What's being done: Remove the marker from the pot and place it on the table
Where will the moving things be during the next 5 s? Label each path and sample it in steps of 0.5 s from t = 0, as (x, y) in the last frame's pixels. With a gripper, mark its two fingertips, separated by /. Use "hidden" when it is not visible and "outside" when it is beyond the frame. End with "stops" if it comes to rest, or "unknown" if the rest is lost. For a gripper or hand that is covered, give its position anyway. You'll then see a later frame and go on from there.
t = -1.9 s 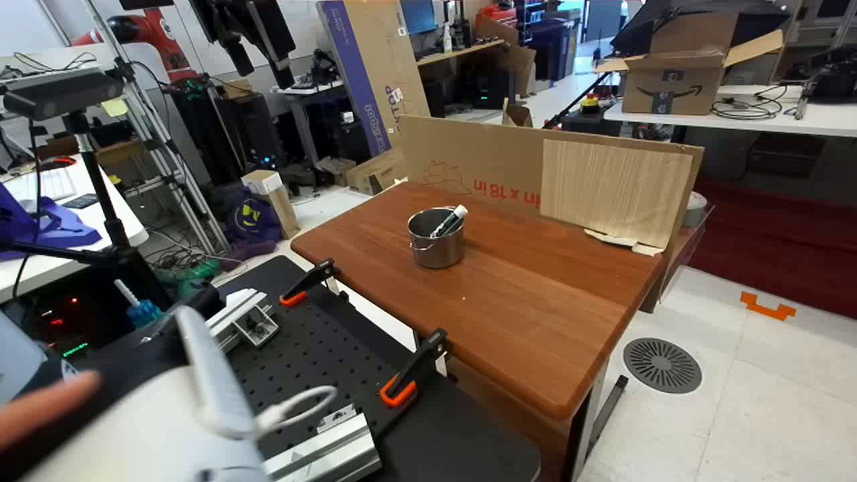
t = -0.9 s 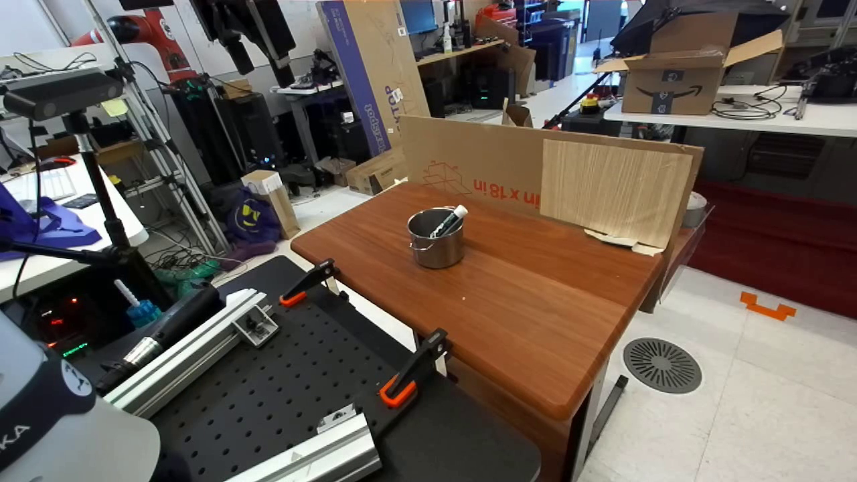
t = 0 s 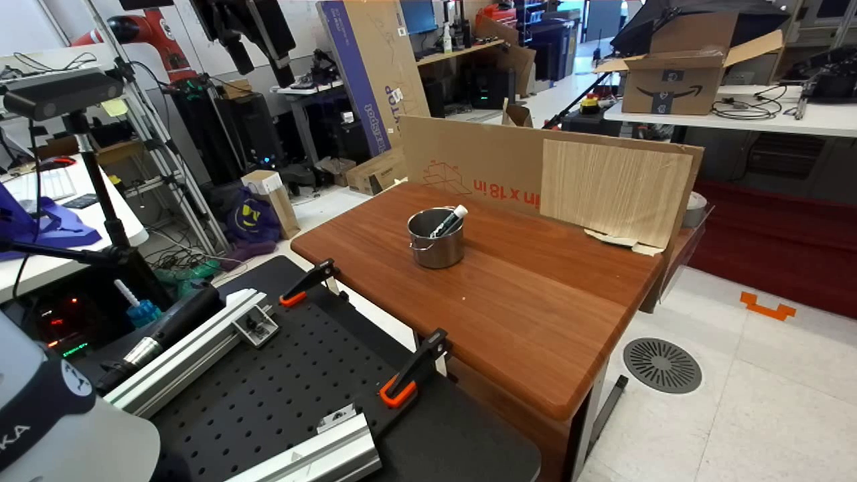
gripper: (287, 84)/(249, 73) (287, 84)/(249, 73) (287, 84)/(249, 73) (287, 84)/(249, 73) (287, 84)/(249, 73) (287, 84)/(249, 73) (287, 84)/(249, 73) (287, 84)/(249, 73) (305, 115)/(271, 100) (361, 144)/(331, 123) (409, 180)/(382, 156)

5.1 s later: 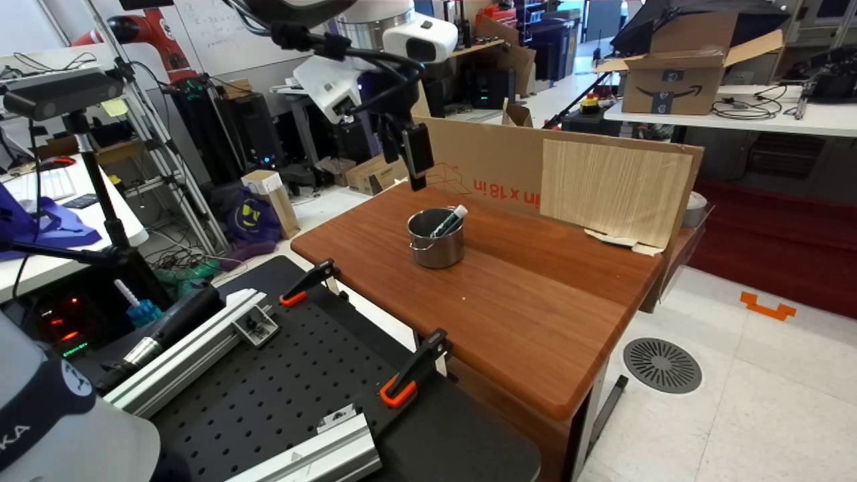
black and white Expo marker: (443, 229) (443, 229) (443, 229) (443, 229) (443, 229) (442, 226) (436, 211) (440, 190) (460, 190) (465, 218) (473, 237)
gripper: (418, 187)/(392, 162) (443, 209)/(421, 181) (457, 223)/(438, 193) (461, 226)/(447, 203) (454, 219)/(450, 212) (454, 219)/(450, 212) (446, 197)/(442, 191) (449, 172)/(445, 165) (474, 171)/(468, 164) (479, 203)/(473, 195) (486, 224)/(480, 216)

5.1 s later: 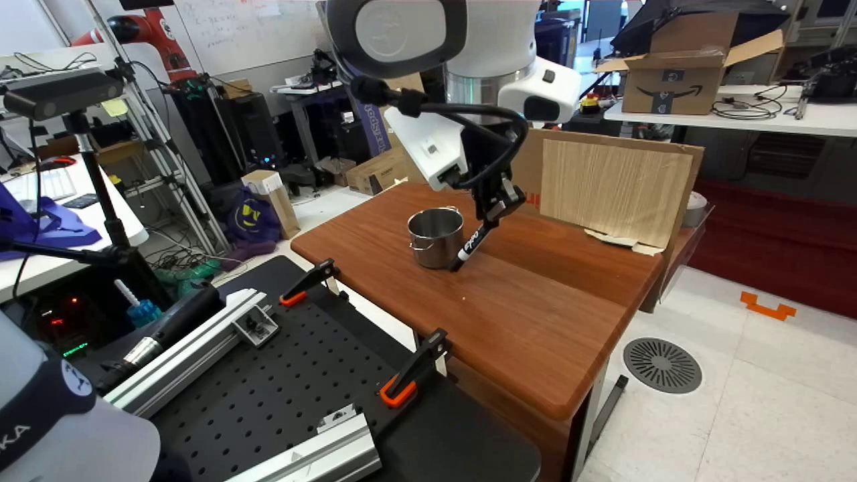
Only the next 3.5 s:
black and white Expo marker: (475, 241) (484, 253) (489, 260) stops
gripper: (489, 227)/(483, 219) (501, 243)/(495, 235) (508, 258)/(502, 250) (515, 260)/(503, 245) (523, 265)/(495, 231) (521, 254)/(491, 217) (515, 250)/(486, 212) (515, 250)/(486, 212)

